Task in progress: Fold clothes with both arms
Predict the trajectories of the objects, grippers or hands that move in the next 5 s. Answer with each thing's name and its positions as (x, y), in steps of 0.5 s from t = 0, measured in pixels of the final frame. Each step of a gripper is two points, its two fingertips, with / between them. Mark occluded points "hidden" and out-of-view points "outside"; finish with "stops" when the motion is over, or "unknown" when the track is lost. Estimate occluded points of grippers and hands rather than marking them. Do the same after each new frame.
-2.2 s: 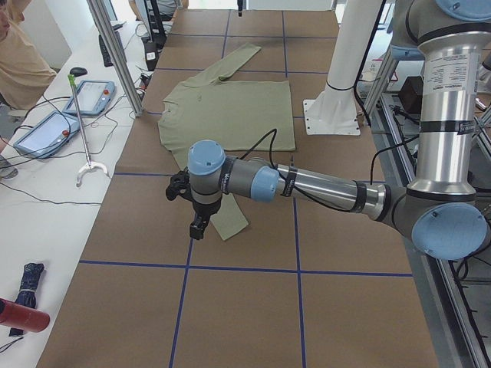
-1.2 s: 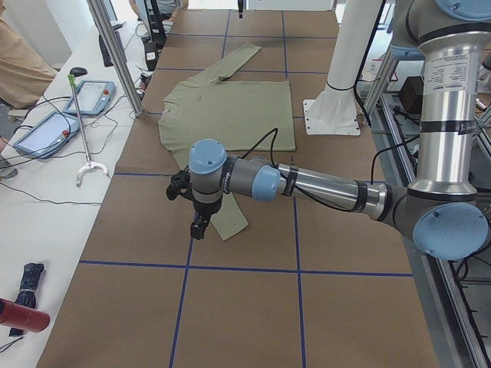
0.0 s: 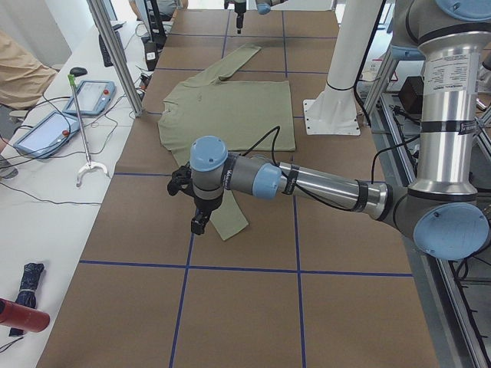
robot's right gripper: (240, 34)/(242, 29) (243, 40)/(245, 35) (245, 44)/(247, 39) (246, 46)/(248, 41) (248, 46)/(248, 44) (247, 45)/(247, 44) (235, 46)/(235, 46) (216, 65)/(217, 65) (219, 98)/(219, 98) (218, 123)/(219, 123) (212, 124)/(213, 124)

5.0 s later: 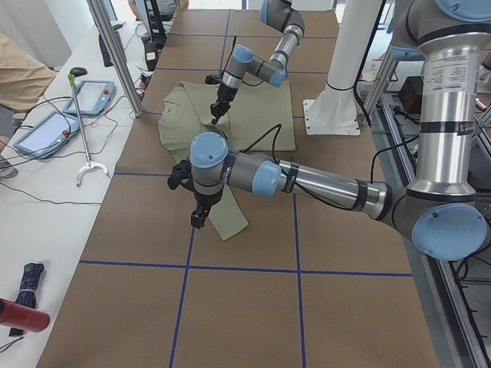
robot's left gripper: (201, 224)/(215, 202) (203, 224)/(216, 202) (205, 221)/(219, 198) (201, 213)/(215, 191) (196, 200)/(212, 178) (197, 206)/(211, 184) (203, 227)/(213, 204) (214, 246)/(221, 223) (221, 244)/(226, 223) (219, 243)/(225, 225) (220, 242)/(224, 228)
robot's right gripper: (213, 124)/(213, 124) (208, 125)/(214, 124) (206, 123)/(217, 121) (210, 115)/(220, 114) (209, 103)/(219, 103) (209, 94)/(218, 92) (202, 65)/(210, 63) (209, 52)/(215, 49) (214, 50)/(220, 47) stops

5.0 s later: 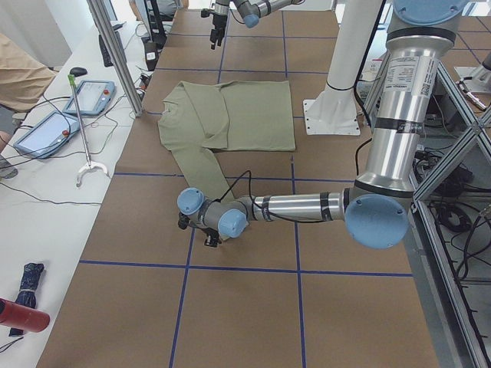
olive green long-sleeve shirt: (222, 130) (222, 129) (222, 129) (222, 126) (222, 123) (225, 119) stops
robot's left gripper: (220, 242)/(224, 228) (223, 240)/(226, 231) (223, 231)/(224, 230) (222, 193)/(222, 193) (209, 126)/(209, 125) (209, 79)/(209, 79) (218, 67)/(218, 67) (223, 64)/(223, 62) (228, 69)/(227, 55) (235, 89)/(234, 76) (237, 102)/(237, 89)
robot's right gripper: (214, 50)/(219, 47) (213, 50)/(219, 47) (213, 50)/(219, 47) (213, 49)/(219, 46) (219, 42)/(224, 39) (221, 41)/(227, 38) (222, 41)/(228, 38) (223, 41)/(229, 37) (225, 42)/(231, 39) (235, 58)/(241, 55) (250, 68)/(258, 66)

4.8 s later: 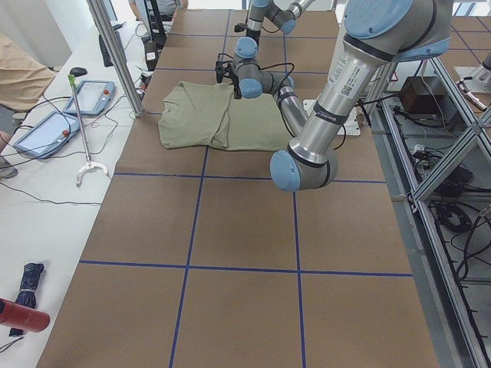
robot's left gripper: (236, 98)/(235, 85) (239, 108)/(239, 95) (240, 110)/(241, 97) (241, 108)/(242, 95) (241, 108)/(242, 95) (252, 115)/(251, 101) (270, 124)/(269, 111) (286, 136)/(281, 121) (290, 145)/(285, 131) (297, 149)/(291, 137) (298, 148)/(293, 139)
robot's right gripper: (244, 64)/(251, 62) (263, 76)/(272, 73) (278, 83)/(286, 78) (283, 84)/(290, 81) (287, 84)/(288, 84) (287, 82)/(288, 82) (287, 81)/(287, 81) stops

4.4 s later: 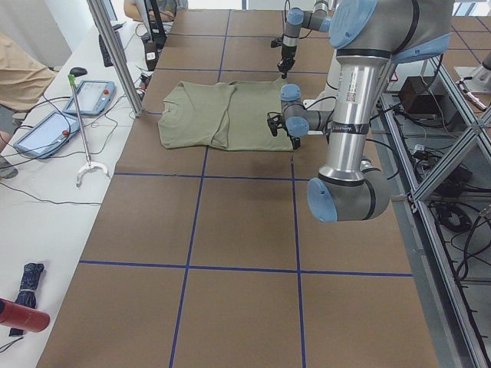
olive green long-sleeve shirt: (227, 116) (227, 116) (227, 116) (227, 116) (230, 114) (233, 112) (230, 112) (221, 115) (215, 116) (211, 116) (207, 116)
robot's left gripper: (296, 149)/(290, 137) (298, 148)/(293, 139) (296, 150)/(292, 141) (295, 150)/(292, 144) (294, 143)/(294, 143) (303, 128)/(303, 128) (302, 117)/(302, 117) (269, 117)/(269, 117) (231, 124)/(231, 124) (212, 133)/(212, 132) (194, 141)/(194, 141)
robot's right gripper: (284, 79)/(284, 79) (283, 79)/(284, 79) (283, 79)/(283, 79) (283, 79)/(283, 78) (283, 78)/(283, 78) (288, 72)/(288, 71) (287, 61)/(287, 61) (266, 63)/(266, 63) (234, 63)/(234, 62) (210, 67)/(211, 67) (199, 73)/(199, 73)

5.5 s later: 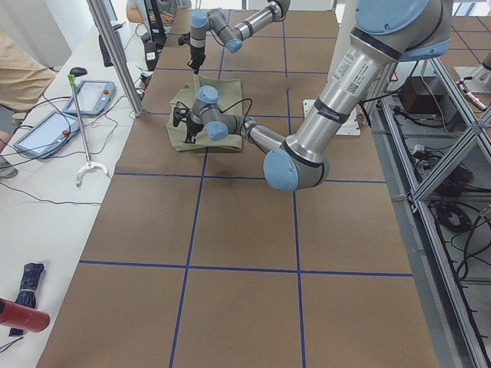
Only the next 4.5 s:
olive green long-sleeve shirt: (206, 116) (205, 116) (205, 116) (205, 117) (205, 117) (205, 117) (205, 117) (205, 117) (205, 117) (216, 113)
robot's right gripper: (197, 74)/(197, 74) (196, 75)/(196, 75) (194, 75)/(194, 75) (193, 76)/(193, 75) (192, 76)/(199, 72) (217, 76)/(225, 73) (229, 80)/(238, 77) (231, 82)/(240, 79) (235, 81)/(236, 81) (249, 72)/(249, 72)

